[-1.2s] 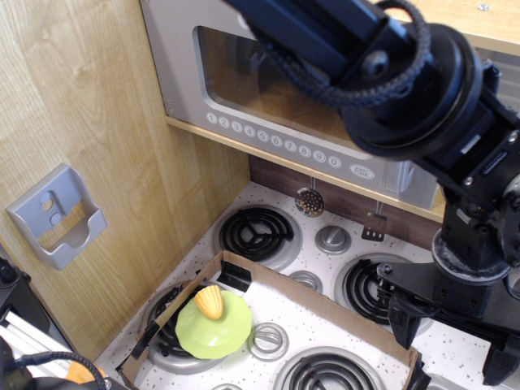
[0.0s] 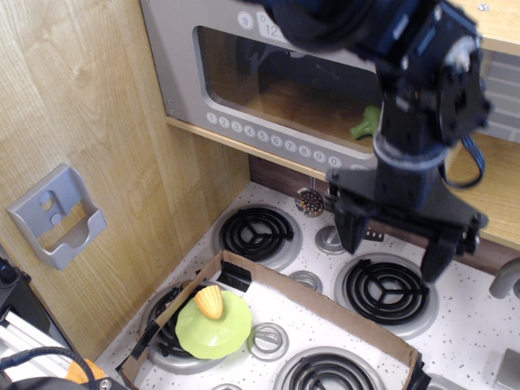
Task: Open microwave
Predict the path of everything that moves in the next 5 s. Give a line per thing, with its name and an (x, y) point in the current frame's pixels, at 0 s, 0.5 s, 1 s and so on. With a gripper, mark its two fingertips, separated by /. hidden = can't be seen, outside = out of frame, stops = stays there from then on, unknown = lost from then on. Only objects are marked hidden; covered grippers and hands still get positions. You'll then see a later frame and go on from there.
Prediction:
grey microwave door: (300, 91) (300, 91) (300, 91) (300, 91) (297, 97) (294, 104) (294, 104) (294, 104) (294, 104) (290, 110) (275, 126)
black two-finger gripper: (350, 252)/(428, 280) (331, 194)/(402, 219) (351, 162)/(421, 182) (370, 164)/(426, 180) (362, 179)/(407, 191) (351, 213)/(400, 222) (391, 309)/(484, 322) (460, 262)/(507, 281) (487, 230)/(518, 254) (438, 218)/(487, 253) (389, 237)/(447, 280)

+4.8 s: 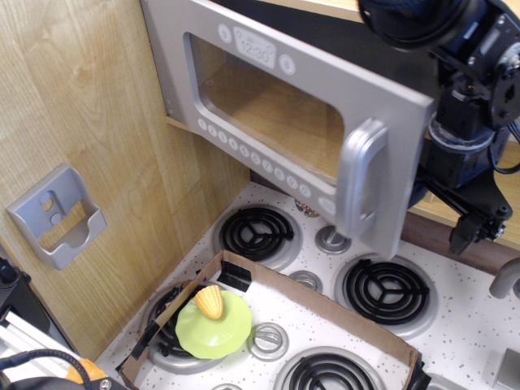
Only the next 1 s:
grey microwave door: (285, 116) (253, 142) (194, 173)
black two-finger gripper: (404, 210)/(455, 253) (358, 267)/(422, 308) (277, 280)/(339, 312)

